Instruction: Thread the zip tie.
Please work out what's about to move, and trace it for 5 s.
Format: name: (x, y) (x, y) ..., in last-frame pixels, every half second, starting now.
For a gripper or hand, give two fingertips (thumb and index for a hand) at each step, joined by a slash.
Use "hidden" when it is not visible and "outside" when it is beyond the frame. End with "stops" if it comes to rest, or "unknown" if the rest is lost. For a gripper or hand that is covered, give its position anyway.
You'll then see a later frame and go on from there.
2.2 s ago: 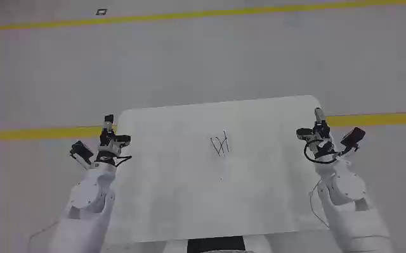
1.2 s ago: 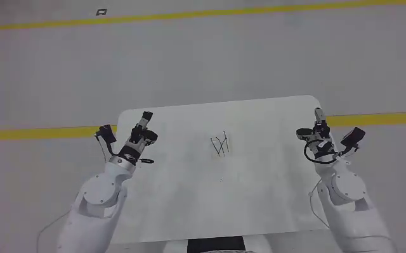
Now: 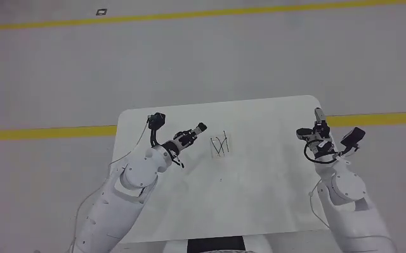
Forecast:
robot's left gripper: (183, 138)/(204, 125) (196, 136)/(223, 130) (197, 138)/(225, 134) (205, 134)/(235, 134) (206, 135)/(236, 134) (212, 136)/(243, 138) (212, 136)/(243, 138) (213, 137)/(243, 139) (210, 136)/(241, 137) (220, 137)/(230, 137) (221, 138)/(227, 138)

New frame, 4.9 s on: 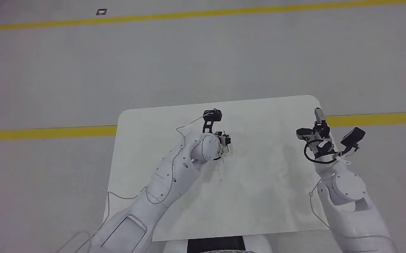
black zip tie: (226, 141) (227, 141) (227, 140) (227, 140) (227, 140) (226, 141) (226, 143) (225, 147) (225, 151) (220, 155) (210, 159)
robot's left gripper: (221, 138)/(228, 138) (220, 138)/(229, 138) (222, 138)/(230, 138) (223, 139)/(229, 139) (223, 138)/(229, 139) (224, 139)/(226, 139) (226, 139)/(227, 139) (225, 144)/(225, 144) (227, 152)/(227, 153) (215, 153)/(215, 153) (213, 160)/(214, 160)

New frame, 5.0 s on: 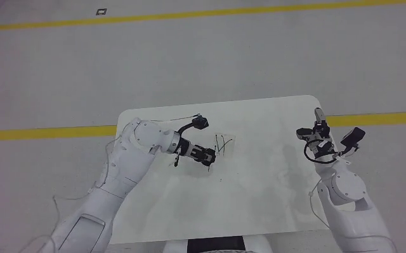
black zip tie: (211, 159) (206, 165) (202, 169) (199, 172) (197, 173) (194, 174) (196, 176) (197, 178) stops
robot's left gripper: (214, 159)/(214, 160) (207, 168)/(207, 168) (206, 171)/(206, 171) (199, 174)/(199, 174) (198, 178)/(198, 178) (198, 178)/(198, 178) (201, 182)/(201, 182) stops
robot's right gripper: (319, 107)/(301, 130) (319, 107)/(301, 130) (319, 107)/(301, 130) (271, 124)/(272, 141) (259, 128)/(263, 143) (232, 134)/(243, 144) (226, 143)/(233, 153) (220, 149)/(225, 159) (213, 152)/(213, 167) (211, 146)/(211, 162) (209, 145)/(208, 161)

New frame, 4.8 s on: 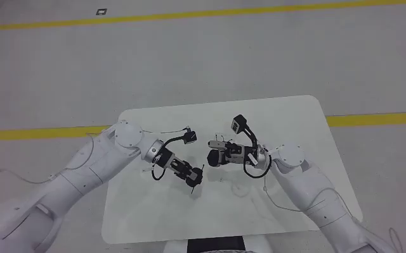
black zip tie: (198, 179) (198, 179) (198, 179) (198, 179) (198, 179) (198, 179) (198, 179) (198, 178) (199, 175) (202, 164) (204, 158)
robot's left gripper: (201, 181)/(201, 181) (201, 181)/(201, 181) (201, 181)/(201, 181) (201, 181)/(201, 181) (201, 181)/(201, 181) (201, 181)/(201, 181) (201, 181)/(201, 181) (201, 181)/(201, 181) (199, 180)/(203, 182) (193, 177)/(201, 180) (199, 170)/(207, 171)
robot's right gripper: (210, 143)/(208, 159) (205, 152)/(206, 164) (201, 159)/(203, 164) (202, 162)/(204, 165) (203, 164)/(203, 164) (202, 163)/(204, 167) (200, 166)/(202, 168) (201, 167)/(201, 167) (202, 163)/(202, 163) (209, 150)/(209, 150) (211, 146)/(211, 146)

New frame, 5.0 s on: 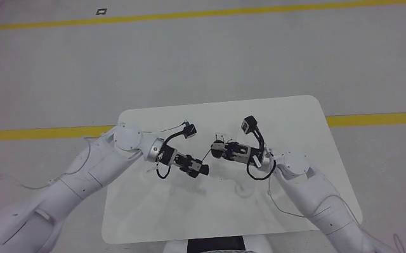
black zip tie: (204, 158) (217, 135) (217, 133) (218, 130) (219, 126) (218, 126) (215, 129) (213, 132) stops
robot's left gripper: (199, 170)/(207, 171) (203, 156)/(205, 152) (205, 155)/(205, 149) (210, 144)/(208, 136) (210, 144)/(208, 136) (209, 142)/(208, 134) (208, 141)/(206, 131) (209, 139)/(206, 127) (210, 140)/(209, 128) (214, 136)/(213, 130) (213, 134)/(213, 131)
robot's right gripper: (211, 146)/(211, 146) (227, 127)/(227, 127) (227, 126)/(227, 126) (230, 120)/(230, 120) (230, 120)/(230, 120) (228, 121)/(228, 122) (224, 124)/(224, 124) (220, 127)/(220, 127) stops

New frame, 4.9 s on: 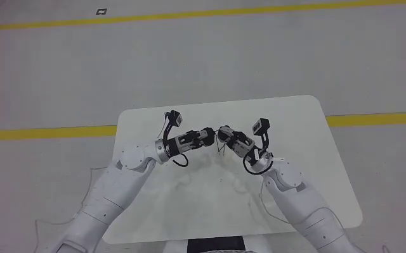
black zip tie: (212, 132) (211, 133) (210, 134) (209, 134) (206, 141) (203, 146) (201, 153) (199, 158) stops
robot's left gripper: (214, 134)/(213, 131) (213, 133)/(213, 132) (213, 134)/(213, 132) (214, 133)/(214, 133) (210, 137)/(210, 137) (209, 146)/(209, 146) (201, 156)/(201, 156) stops
robot's right gripper: (220, 127)/(220, 128) (218, 130)/(218, 130) (217, 130)/(217, 130) (216, 130)/(216, 130) (228, 127)/(221, 142) (231, 130)/(222, 150) (222, 145)/(216, 167) (222, 143)/(215, 165) (211, 151)/(208, 163) (210, 155)/(208, 161) (209, 158)/(209, 158)

